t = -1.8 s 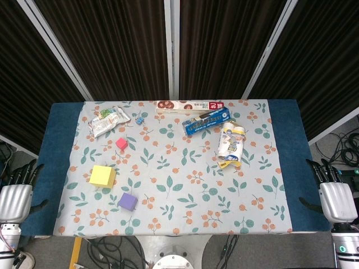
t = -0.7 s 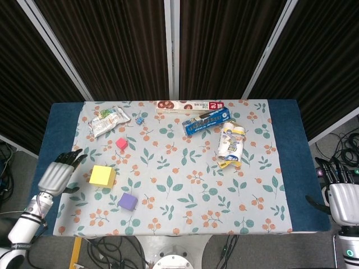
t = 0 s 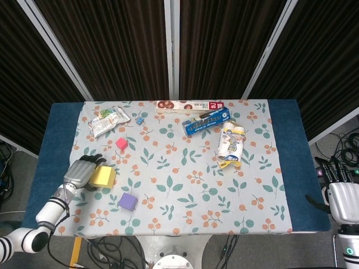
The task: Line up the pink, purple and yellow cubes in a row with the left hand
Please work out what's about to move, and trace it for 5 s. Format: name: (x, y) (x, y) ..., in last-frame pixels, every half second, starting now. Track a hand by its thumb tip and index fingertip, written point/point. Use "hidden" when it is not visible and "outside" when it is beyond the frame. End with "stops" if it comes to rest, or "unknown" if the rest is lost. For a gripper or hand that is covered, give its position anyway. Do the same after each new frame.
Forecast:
yellow cube: (103, 177) (116, 169) (134, 164) (152, 163) stops
purple cube: (128, 202) (128, 202) (128, 202) (128, 202) (128, 202) (128, 202) (128, 202) (128, 202) (128, 202) (124, 192) (120, 168)
left robot hand: (96, 189)/(106, 160) (111, 180)/(119, 155) (130, 174)/(136, 150) (147, 173)/(153, 148) (148, 174)/(157, 144) (135, 182)/(151, 154) (121, 206)/(141, 182) (121, 212)/(139, 191) (125, 209)/(135, 193) (121, 200)/(128, 182) (118, 175)/(122, 157)
right robot hand: (306, 196)/(315, 157) (308, 196)/(318, 157) (310, 196)/(321, 158) (313, 196)/(325, 158) (314, 195)/(327, 157) (311, 195)/(323, 156) (308, 194)/(319, 156) (308, 195)/(319, 157) (309, 195)/(320, 157) stops

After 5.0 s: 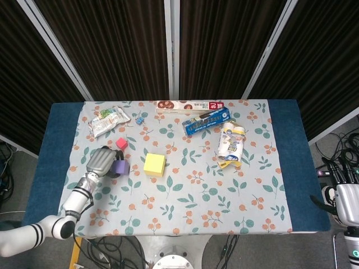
purple cube: (120, 168) (130, 165) (139, 163) (142, 165) stops
left robot hand: (118, 175)/(122, 157) (130, 173)/(134, 155) (139, 172)/(144, 153) (142, 173)/(148, 153) (140, 175)/(148, 149) (120, 164)/(126, 139) (117, 156)/(119, 134) (121, 152)/(121, 135) (119, 149)/(119, 134) (121, 149)/(121, 134) (123, 150)/(123, 136)
right robot hand: (310, 196)/(322, 157) (312, 197)/(324, 158) (313, 197)/(326, 159) (315, 197)/(328, 159) (315, 197)/(328, 159) (314, 196)/(327, 158) (313, 195)/(326, 157) (314, 195)/(327, 157) (316, 196)/(328, 158) (317, 196)/(331, 158) (319, 197)/(333, 158)

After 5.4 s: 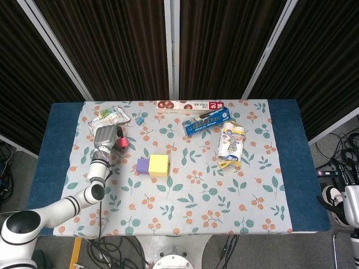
pink cube: (122, 143) (118, 162) (124, 166) (127, 165) (129, 163) (130, 164) (131, 165) (132, 165) (131, 165) (135, 165) (138, 165)
left robot hand: (122, 149)/(122, 136) (117, 169)/(119, 155) (122, 172)/(124, 159) (125, 171)/(128, 158) (128, 169)/(131, 157) (129, 171)/(135, 155) (121, 169)/(127, 144) (124, 166)/(132, 139) (125, 166)/(133, 139) (130, 166)/(137, 140) (132, 166)/(139, 140)

